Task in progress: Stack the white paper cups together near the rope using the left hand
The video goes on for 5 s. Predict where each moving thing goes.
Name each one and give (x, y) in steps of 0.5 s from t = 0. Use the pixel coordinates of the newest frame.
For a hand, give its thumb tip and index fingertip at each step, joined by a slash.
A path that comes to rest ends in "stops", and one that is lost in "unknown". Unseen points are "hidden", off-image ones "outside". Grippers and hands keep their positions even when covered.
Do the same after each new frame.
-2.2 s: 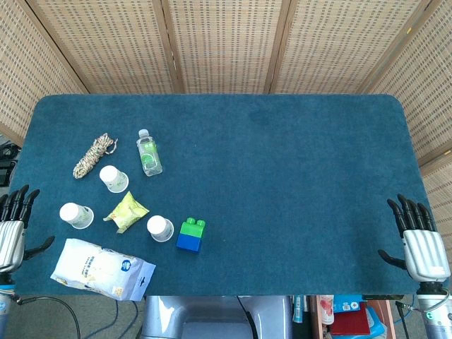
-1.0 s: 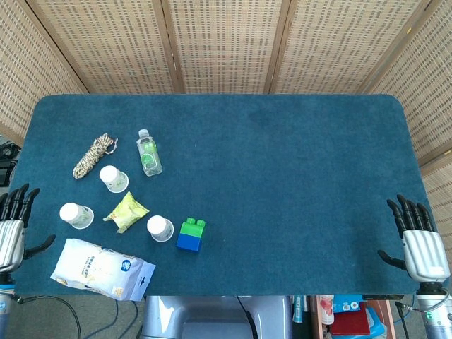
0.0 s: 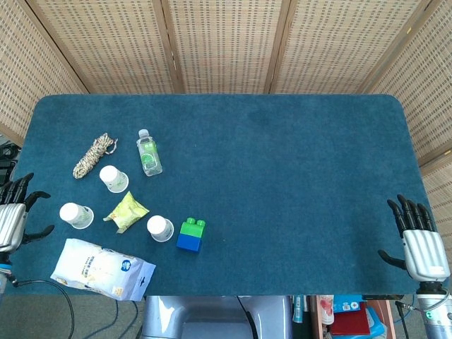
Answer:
white paper cup: (76, 215) (76, 215) (76, 215) (77, 215) (77, 214) (78, 207) (81, 181) (92, 169) (103, 170) (105, 170) (107, 172)
left robot hand: (54, 226)/(50, 196) (48, 220)/(49, 192) (57, 222)/(59, 196) (66, 223)/(68, 197) (71, 223)/(73, 198) (72, 217)/(72, 195) (75, 192)/(74, 169) (87, 178)/(86, 156) (98, 177)/(97, 155) (100, 177)/(99, 156) (101, 177)/(101, 150)

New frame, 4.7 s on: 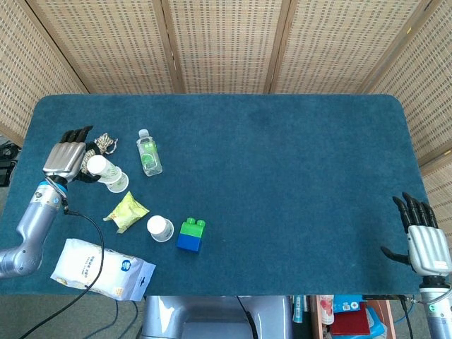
white paper cup: (104, 169) (109, 173) (112, 177) stops
white paper cup: (160, 228) (160, 228) (160, 228) (160, 228) (160, 228) (160, 228) (160, 228) (160, 228) (156, 211) (118, 180) (98, 173)
left robot hand: (100, 177)/(99, 155) (101, 177)/(102, 148) (104, 178)/(106, 144) (120, 192)/(127, 157) (145, 215)/(158, 182) (153, 231)/(170, 202) (150, 238)/(169, 210) (153, 236)/(163, 215) (143, 221)/(156, 198) (110, 190)/(115, 167) (92, 183)/(95, 159)

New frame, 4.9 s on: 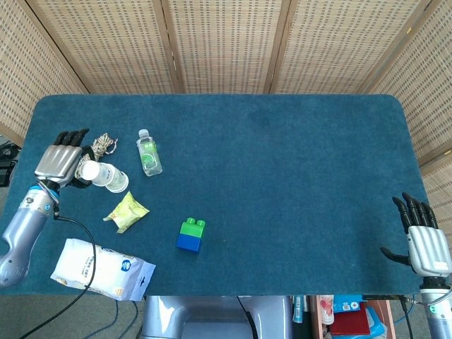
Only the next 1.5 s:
white paper cup: (97, 173) (102, 172) (107, 175) (111, 177)
left robot hand: (91, 183)/(94, 160) (96, 182)/(98, 158) (95, 180)/(96, 143) (95, 179)/(94, 131)

